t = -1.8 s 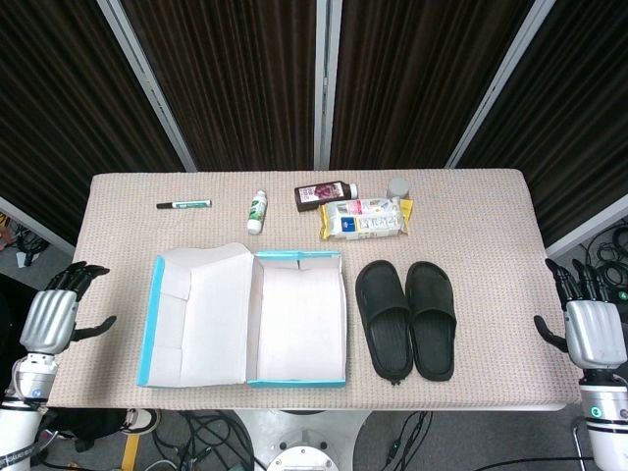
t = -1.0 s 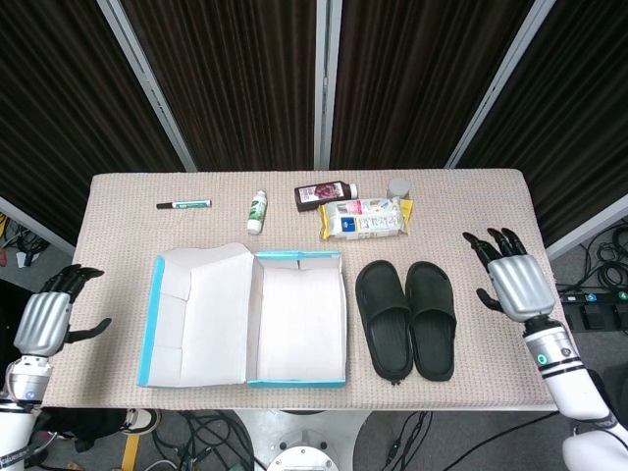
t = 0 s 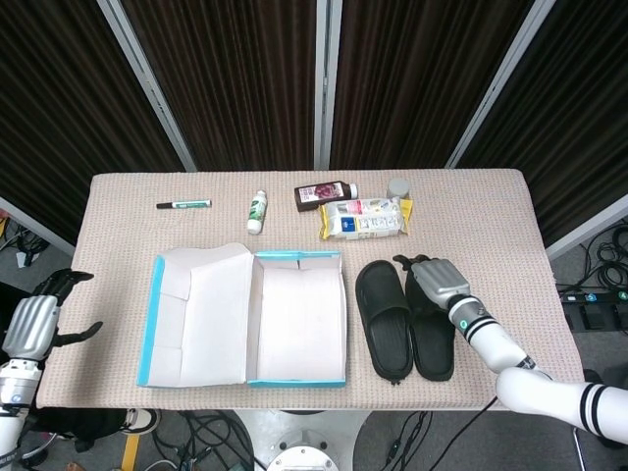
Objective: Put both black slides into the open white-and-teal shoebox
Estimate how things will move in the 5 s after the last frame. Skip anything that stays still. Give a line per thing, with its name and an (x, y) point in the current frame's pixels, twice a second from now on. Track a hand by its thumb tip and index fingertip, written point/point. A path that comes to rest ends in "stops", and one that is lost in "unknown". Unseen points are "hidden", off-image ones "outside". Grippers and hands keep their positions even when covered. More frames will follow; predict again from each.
black slide sandal: (385, 320) (385, 320) (384, 320) (383, 319) (382, 318) (382, 313) (390, 293) (380, 275) (341, 271) (312, 280) (295, 293)
left robot hand: (101, 323)/(93, 276) (98, 324)/(89, 277) (95, 325)/(86, 278) (94, 326)/(84, 279) (94, 328)/(85, 280) (95, 328)/(87, 281) (99, 328)/(91, 280) (100, 326)/(91, 278) (97, 324)/(87, 277) (94, 323)/(84, 277) (91, 323)/(80, 277)
right robot hand: (412, 310)/(394, 258) (403, 308)/(381, 258) (396, 307)/(370, 257) (394, 307)/(366, 259) (393, 306)/(364, 257) (396, 301)/(367, 252) (405, 287)/(378, 235) (396, 275)/(369, 215) (358, 271)/(333, 209) (331, 276)/(311, 215) (315, 285)/(297, 227)

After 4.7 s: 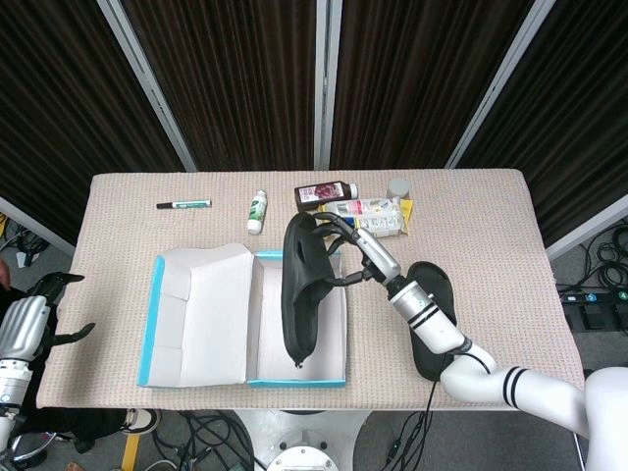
black slide sandal: (305, 286) (288, 298) (276, 304) (268, 308) (264, 308) (269, 308) (277, 310) (285, 313) (286, 318) stops
left robot hand: (93, 324)/(83, 278) (89, 323)/(78, 277) (85, 323)/(74, 277) (80, 324)/(68, 278) (75, 323)/(63, 278) (75, 325)/(62, 279) (76, 326)/(63, 281) (76, 328)/(64, 282) (77, 329)/(64, 283) (78, 328)/(65, 283) (81, 327)/(69, 282)
right robot hand: (325, 280)/(308, 220) (308, 289)/(289, 231) (296, 295)/(275, 240) (287, 300)/(267, 245) (283, 302)/(263, 246) (289, 305)/(270, 251) (295, 306)/(276, 253) (302, 308)/(279, 258) (303, 311)/(276, 264) (301, 315)/(273, 265) (303, 311)/(272, 252)

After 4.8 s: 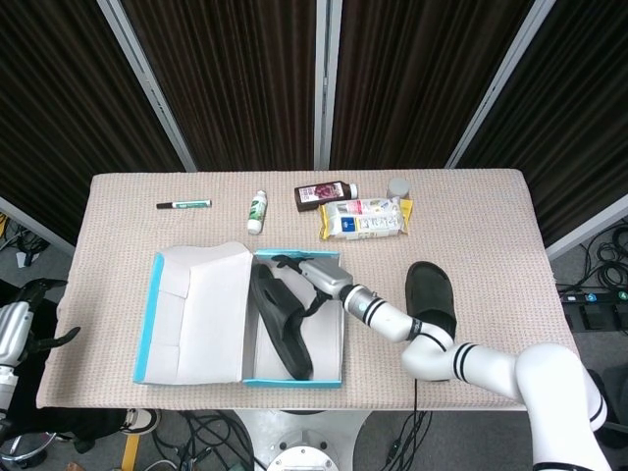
black slide sandal: (431, 320) (431, 320) (431, 320) (431, 320) (431, 320) (431, 320) (431, 322) (427, 315) (412, 290) (364, 289) (329, 296)
left robot hand: (80, 328)/(67, 283) (84, 326)/(73, 281) (91, 325)/(81, 280) (97, 326)/(89, 280) (97, 328)/(88, 281) (93, 328)/(84, 283) (93, 329)/(84, 283) (95, 329)/(85, 283) (98, 327)/(88, 281) (95, 326)/(85, 281) (91, 326)/(81, 281)
right robot hand: (303, 315)/(272, 258) (302, 306)/(272, 243) (356, 287)/(329, 222) (419, 294)/(402, 238) (438, 307)/(421, 254) (442, 315)/(416, 263) (438, 313)/(411, 261) (434, 305)/(408, 250) (425, 290)/(402, 230) (380, 290)/(357, 226) (347, 295)/(323, 233)

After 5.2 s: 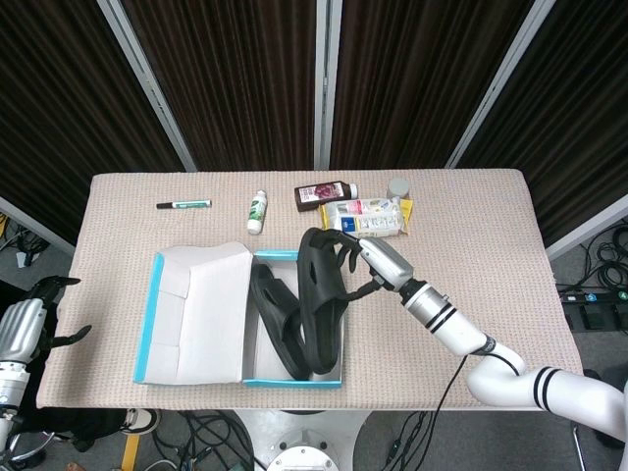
black slide sandal: (321, 299) (320, 307) (318, 311) (323, 312) (322, 313) (321, 317) (321, 316) (321, 315) (321, 315) stops
right robot hand: (339, 297)/(314, 238) (336, 302)/(310, 246) (332, 305)/(309, 251) (338, 306)/(317, 254) (337, 308)/(317, 256) (339, 311)/(315, 249) (346, 315)/(320, 251) (340, 319)/(313, 254) (321, 327)/(295, 264) (318, 330)/(292, 272) (320, 333)/(294, 277)

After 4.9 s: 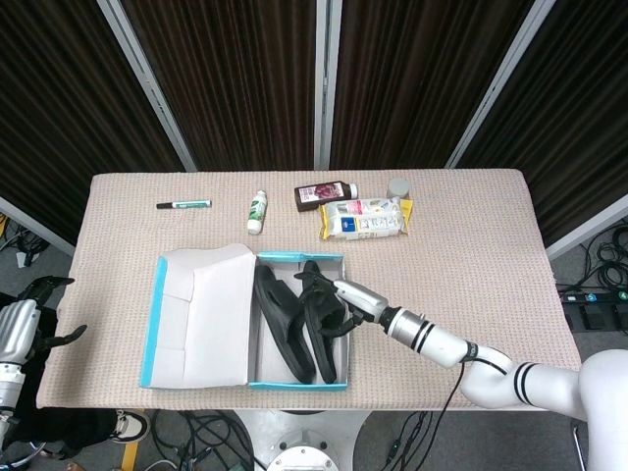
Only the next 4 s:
right robot hand: (320, 332)/(294, 276) (322, 338)/(292, 285) (323, 342)/(292, 290) (319, 339)/(288, 288) (316, 345)/(284, 291) (316, 347)/(284, 293) (317, 344)/(285, 291) (365, 308)/(340, 254) (401, 282)/(382, 227)

